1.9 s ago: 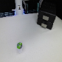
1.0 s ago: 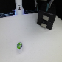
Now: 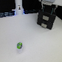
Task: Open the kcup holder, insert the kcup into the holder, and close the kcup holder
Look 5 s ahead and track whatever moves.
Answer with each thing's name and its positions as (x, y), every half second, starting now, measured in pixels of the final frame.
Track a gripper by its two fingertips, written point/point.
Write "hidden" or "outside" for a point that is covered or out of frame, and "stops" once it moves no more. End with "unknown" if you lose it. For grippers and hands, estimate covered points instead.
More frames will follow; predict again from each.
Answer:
black k-cup holder drawer with silver handle: (47, 17) (47, 17) (47, 17) (47, 17) (47, 17) (47, 17) (46, 18) (46, 19) (46, 20) (45, 22) (45, 22)
robot gripper: (43, 12)/(51, 14) (43, 15)/(51, 17) (43, 17)/(50, 20) (42, 18)/(49, 21) (43, 18)/(49, 20) (43, 18)/(48, 20) (42, 20)/(48, 22) (40, 23)/(47, 25) (40, 24)/(47, 26) (39, 27)/(46, 30) (38, 28)/(46, 33)

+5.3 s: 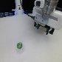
robot gripper: (38, 29)/(47, 34) (34, 30)/(43, 37) (27, 32)/(34, 42) (20, 34)/(23, 47) (18, 39)/(19, 52) (19, 41)/(20, 53) (19, 43)/(20, 53) (19, 43)/(20, 53) (19, 43)/(20, 53) (19, 43)/(20, 53) (19, 44)/(20, 52)

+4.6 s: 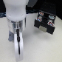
white k-cup with green lid: hidden hidden hidden hidden (31, 28) (37, 21) (42, 15) (46, 12) (49, 11) (48, 13) (47, 15)
robot gripper: (19, 43)/(20, 53) (20, 45)/(20, 52) (20, 44)/(21, 50) (25, 34)/(27, 41) (30, 24)/(33, 31) (35, 17)/(40, 22) (39, 12)/(45, 15) (43, 10)/(49, 13) (46, 9)/(52, 12) (45, 11)/(51, 13) (45, 14)/(50, 16)

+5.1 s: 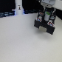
white k-cup with green lid: (47, 16) (47, 16) (47, 15) (47, 15) (46, 16) (46, 16) (46, 16) (46, 18) (46, 19) stops
robot gripper: (45, 14)/(50, 16) (45, 14)/(50, 16) (44, 14)/(50, 16) (44, 13)/(50, 15) (44, 14)/(50, 16) (44, 14)/(50, 16) (44, 15)/(49, 17) (44, 17)/(49, 19) (43, 18)/(50, 20) (43, 16)/(52, 19) (42, 17)/(53, 20)

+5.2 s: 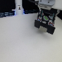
black k-cup holder drawer with silver handle: (45, 23) (45, 23) (45, 23) (45, 22) (46, 21) (46, 19) (46, 18) stops
robot gripper: (41, 18)/(53, 21) (41, 23)/(52, 28) (41, 29)/(52, 33) (41, 30)/(51, 33) (42, 27)/(52, 29) (45, 24)/(54, 25) (47, 20)/(55, 21) (48, 20)/(56, 20) (49, 18)/(57, 18) (50, 19)/(57, 19) (51, 19)/(58, 19)

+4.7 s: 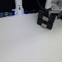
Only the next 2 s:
robot gripper: (50, 19)/(58, 19) (51, 19)/(58, 19) (52, 19)/(59, 19) (52, 19)/(59, 18) (52, 19)/(59, 18)

